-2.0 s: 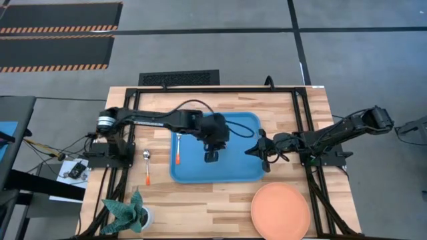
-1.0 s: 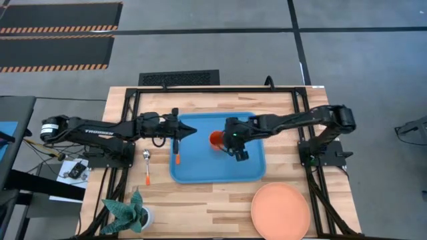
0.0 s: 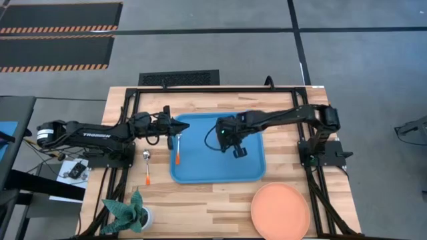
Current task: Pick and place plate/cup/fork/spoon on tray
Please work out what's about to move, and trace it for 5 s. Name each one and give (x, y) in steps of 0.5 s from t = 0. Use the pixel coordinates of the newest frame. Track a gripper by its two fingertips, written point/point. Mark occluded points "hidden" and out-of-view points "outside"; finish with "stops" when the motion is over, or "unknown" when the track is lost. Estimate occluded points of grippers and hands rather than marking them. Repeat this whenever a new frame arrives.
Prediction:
robot's left gripper: (190, 125)/(190, 125) (189, 123)/(189, 123) (189, 124)/(189, 124) (189, 124)/(189, 124) (189, 124)/(189, 124) (189, 125)/(189, 125) (189, 126)/(189, 126) (189, 126)/(189, 126) (188, 122)/(188, 122) (185, 124)/(185, 124) (168, 134)/(168, 134)
robot's right gripper: (229, 142)/(229, 141) (246, 127)/(246, 126) (249, 125)/(249, 124) (249, 125)/(249, 125) (248, 125)/(248, 124) (247, 126)/(248, 123) (247, 127)/(249, 120) (246, 122)/(247, 115) (231, 116)/(231, 116) (222, 103)/(222, 103) (228, 112)/(228, 112)

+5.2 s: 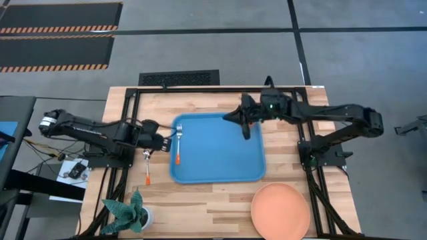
spoon with orange handle: (147, 167) (147, 167) (147, 167) (148, 167) (152, 166) (157, 161) (171, 148) (188, 139) (188, 145) stops
robot's left gripper: (163, 140)/(163, 140) (151, 155)/(151, 155) (146, 163)/(152, 164) (148, 166)/(152, 167) (153, 166)/(153, 166) (156, 162)/(156, 162) (168, 146)/(168, 146) (191, 138)/(191, 138) (186, 145)/(186, 145) stops
robot's right gripper: (224, 118)/(224, 118) (224, 122)/(224, 121) (224, 121)/(224, 120) (224, 121)/(224, 121) (224, 120)/(224, 120) (224, 120)/(224, 120) (233, 116)/(233, 116) (244, 113)/(244, 113) stops

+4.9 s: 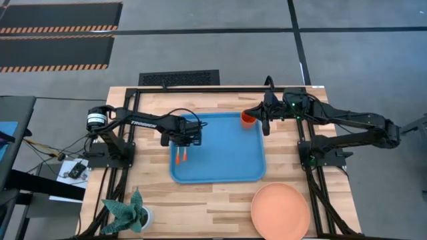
robot's left gripper: (186, 144)/(186, 144) (185, 143)/(185, 143) (184, 142)/(185, 142) (185, 142)/(185, 142) (185, 143)/(185, 143) (185, 143)/(185, 143) (184, 143)/(186, 143) (183, 137)/(184, 138) (186, 167)/(186, 167) (181, 185)/(181, 185) (180, 187)/(180, 187)
robot's right gripper: (245, 113)/(245, 112) (244, 112)/(244, 112) (244, 112)/(244, 112) (244, 112)/(244, 112) (244, 112)/(244, 112) (244, 112)/(244, 112) (244, 112)/(244, 112) (244, 112)/(244, 112) (246, 127)/(246, 126) (247, 132)/(247, 132) (247, 132)/(247, 131)

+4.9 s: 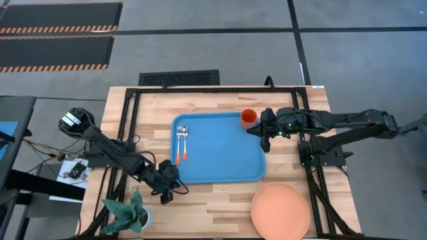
peach plate: (280, 212) (280, 212) (280, 212) (280, 212) (280, 212) (280, 212) (280, 212) (278, 214) (265, 209) (246, 192) (225, 156)
robot's left gripper: (180, 186)/(180, 186) (183, 186)/(183, 186) (183, 185)/(183, 185) (179, 189)/(179, 189) (181, 173)/(181, 173) (187, 152)/(187, 152) (188, 147)/(188, 147) (187, 147)/(187, 147) (187, 144)/(187, 144) (187, 144)/(187, 144) (183, 136)/(183, 136)
robot's right gripper: (247, 132)/(247, 131) (247, 132)/(247, 131) (247, 132)/(247, 131) (249, 138)/(249, 138) (274, 178)/(274, 178) (284, 185)/(285, 181) (281, 187)/(281, 180) (280, 190)/(280, 187) (276, 190)/(277, 189) (266, 180)/(266, 180) (249, 158)/(249, 158)

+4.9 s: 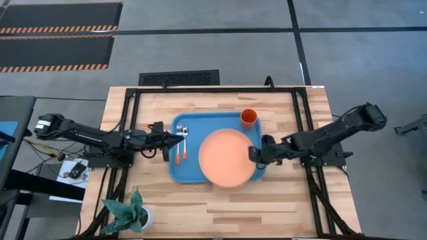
peach plate: (228, 158) (216, 149) (218, 147) stops
robot's left gripper: (184, 138)/(184, 138) (178, 132)/(178, 132) (177, 132)/(177, 132) (177, 131)/(177, 131) (177, 131)/(177, 131) (177, 131)/(177, 131) (176, 132)/(176, 132) (170, 137)/(170, 137) (165, 141)/(165, 141) (167, 147)/(167, 147) (169, 150)/(169, 150)
robot's right gripper: (252, 160)/(252, 160) (238, 156)/(238, 157) (239, 154)/(239, 155) (240, 157)/(240, 157) (238, 156)/(239, 157) (237, 155)/(241, 158) (241, 153)/(247, 156) (269, 153)/(269, 153) (270, 153)/(270, 153) (266, 158)/(266, 158) (265, 161)/(265, 161)

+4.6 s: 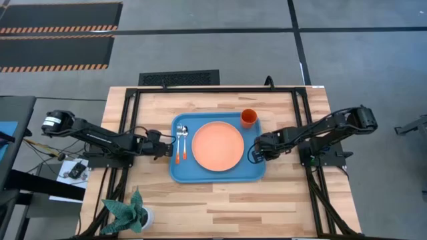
robot's left gripper: (168, 148)/(168, 148) (169, 150)/(169, 150) (166, 153)/(166, 153) (174, 150)/(174, 150) (177, 137)/(177, 137) (172, 130)/(172, 130) (165, 129)/(165, 129) stops
robot's right gripper: (265, 159)/(266, 158) (265, 162)/(266, 162) (272, 160)/(272, 160) (257, 152)/(257, 152) (245, 132)/(245, 132) (257, 134)/(257, 134) (268, 133)/(268, 133) stops

